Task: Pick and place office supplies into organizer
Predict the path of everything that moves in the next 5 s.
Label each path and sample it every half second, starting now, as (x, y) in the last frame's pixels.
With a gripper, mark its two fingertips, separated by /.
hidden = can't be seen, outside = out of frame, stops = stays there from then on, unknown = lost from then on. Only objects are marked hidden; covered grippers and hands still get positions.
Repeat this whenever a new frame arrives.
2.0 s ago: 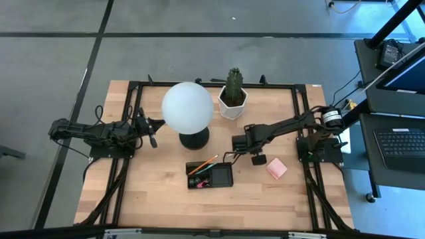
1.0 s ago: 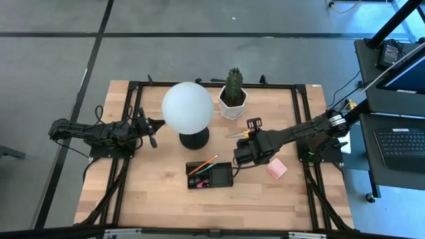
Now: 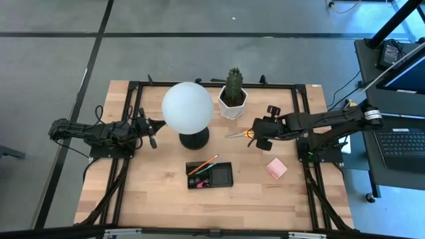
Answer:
yellow-handled scissors: (245, 134) (245, 134) (245, 134) (245, 134) (245, 134) (245, 135) (244, 131) (243, 131) (242, 131) (236, 136) (224, 148)
robot's right gripper: (259, 126)/(260, 123) (257, 127)/(259, 117) (259, 123)/(264, 115) (259, 127)/(263, 120) (258, 130)/(262, 123) (257, 134)/(260, 128) (258, 131)/(259, 130) (256, 129)/(256, 129) (258, 123)/(258, 123) (253, 125)/(253, 125) (236, 135)/(236, 135)

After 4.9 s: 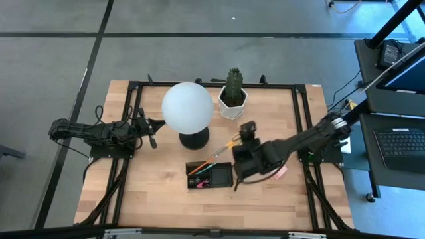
yellow-handled scissors: (226, 147) (215, 153) (210, 157) (207, 161) stops
robot's right gripper: (242, 133)/(242, 133) (222, 139)/(222, 139) (218, 145)/(218, 145) (215, 151)/(214, 150) (215, 151)/(214, 151) (216, 154)/(214, 152) (225, 159)/(223, 156) (261, 168)/(263, 164) (268, 174)/(270, 170) (274, 176)/(275, 173) (276, 174)/(278, 170)

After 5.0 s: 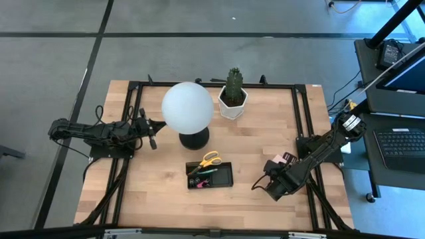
robot's left gripper: (167, 122)/(167, 123) (167, 123)/(167, 123) (168, 124)/(168, 124) (168, 124)/(168, 124) (168, 124)/(168, 124) (168, 124)/(168, 124) (168, 124)/(168, 124) (168, 124)/(168, 124) (169, 127)/(169, 127) (174, 143)/(174, 143) (191, 155)/(191, 156)

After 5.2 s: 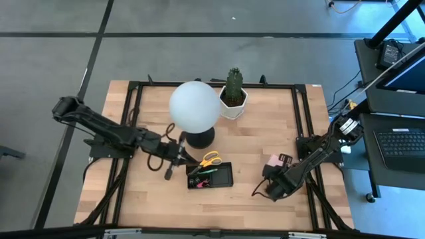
pink sticky note pad: (274, 165) (264, 168) (254, 171) (250, 172) (249, 172) (248, 172) stops
robot's left gripper: (198, 162)/(198, 162) (202, 180)/(202, 180) (218, 184)/(218, 184) (231, 180)/(231, 180) (240, 179)/(240, 179) (244, 181)/(241, 185) (249, 171)/(247, 177) (250, 175)/(248, 181) (251, 179)/(249, 185) (251, 178)/(249, 184) (252, 171)/(252, 177)
robot's right gripper: (276, 174)/(276, 173) (271, 177)/(271, 176) (263, 176)/(263, 175) (259, 176)/(258, 175) (260, 177)/(259, 177) stops

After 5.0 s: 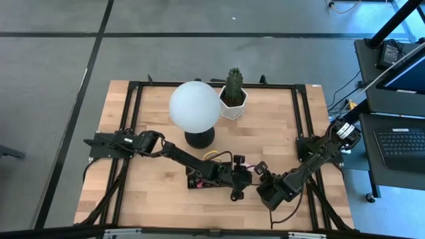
robot's left gripper: (252, 171)/(252, 177) (251, 174)/(251, 174) (248, 174)/(248, 174) (243, 174)/(243, 174) stops
robot's right gripper: (261, 179)/(261, 179) (261, 179)/(260, 179) (261, 178)/(261, 178) (255, 180)/(255, 179) (257, 179)/(256, 178) (256, 184)/(252, 177) (253, 176)/(250, 171) (250, 175)/(247, 169) (247, 177)/(245, 171) (243, 180)/(241, 174) (245, 177)/(244, 174)

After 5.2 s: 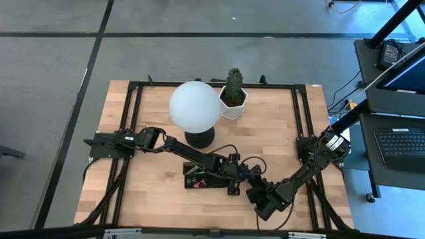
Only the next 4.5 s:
pink sticky note pad: hidden (244, 172) (246, 172) (247, 171) (245, 171) (243, 171) (237, 176) (228, 180) (220, 178) (218, 176)
robot's left gripper: (243, 177)/(243, 177) (244, 175)/(244, 178) (248, 169)/(248, 175) (239, 164)/(239, 168) (205, 161)/(205, 165) (197, 181)/(196, 185) (176, 177)/(173, 181) (155, 168)/(152, 171) (147, 171)/(144, 174) (155, 154)/(153, 157)
robot's right gripper: (246, 178)/(245, 175) (246, 176)/(246, 176) (249, 176)/(249, 176) (251, 175)/(251, 175) (249, 176)/(249, 176) (247, 174)/(247, 174) (242, 177)/(242, 177) (231, 187)/(231, 186) (226, 179)/(226, 179) (225, 177)/(225, 177)

